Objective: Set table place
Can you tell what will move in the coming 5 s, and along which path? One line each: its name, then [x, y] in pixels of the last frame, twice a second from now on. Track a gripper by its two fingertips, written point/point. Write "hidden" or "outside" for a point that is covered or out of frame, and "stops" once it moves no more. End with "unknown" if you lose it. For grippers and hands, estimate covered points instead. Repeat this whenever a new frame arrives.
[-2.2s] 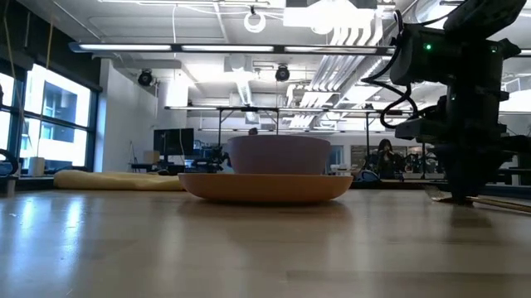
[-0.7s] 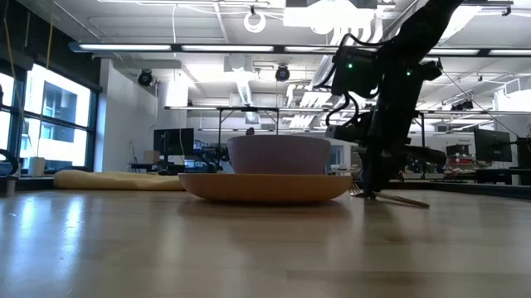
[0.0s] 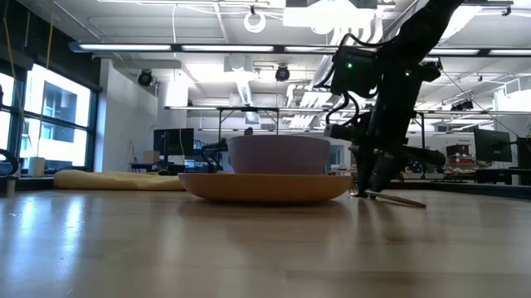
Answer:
mauve plastic spoon: hidden hidden hidden hidden hidden hidden hidden hidden [480, 40] [398, 55] [337, 96]
robot's right gripper: [362, 198]/[371, 200] [380, 151]/[390, 156] outside outside outside outside outside outside [504, 49]/[504, 49] [363, 59]/[363, 59] [324, 92]/[324, 93]

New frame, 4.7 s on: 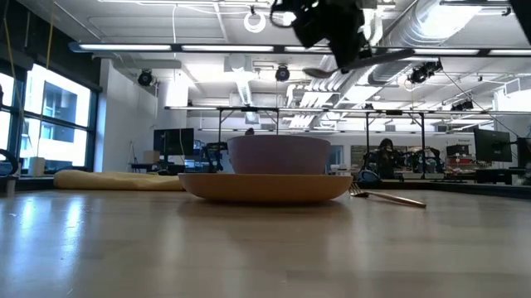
mauve plastic spoon: [358, 64] [323, 117] [314, 137] [291, 139] stops
robot's left gripper: outside outside outside outside outside outside outside outside outside outside [126, 31]/[126, 31]
robot's right gripper: [345, 68]/[345, 68] [313, 118]/[313, 118] [311, 136]/[311, 136] [300, 126]/[300, 126] [307, 30]/[307, 30] outside outside outside outside outside outside

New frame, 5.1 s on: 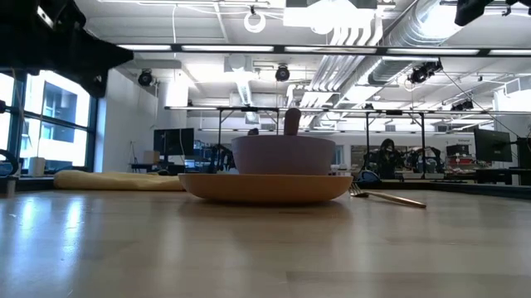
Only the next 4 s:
robot's right gripper: outside outside [424, 72]/[424, 72] stops

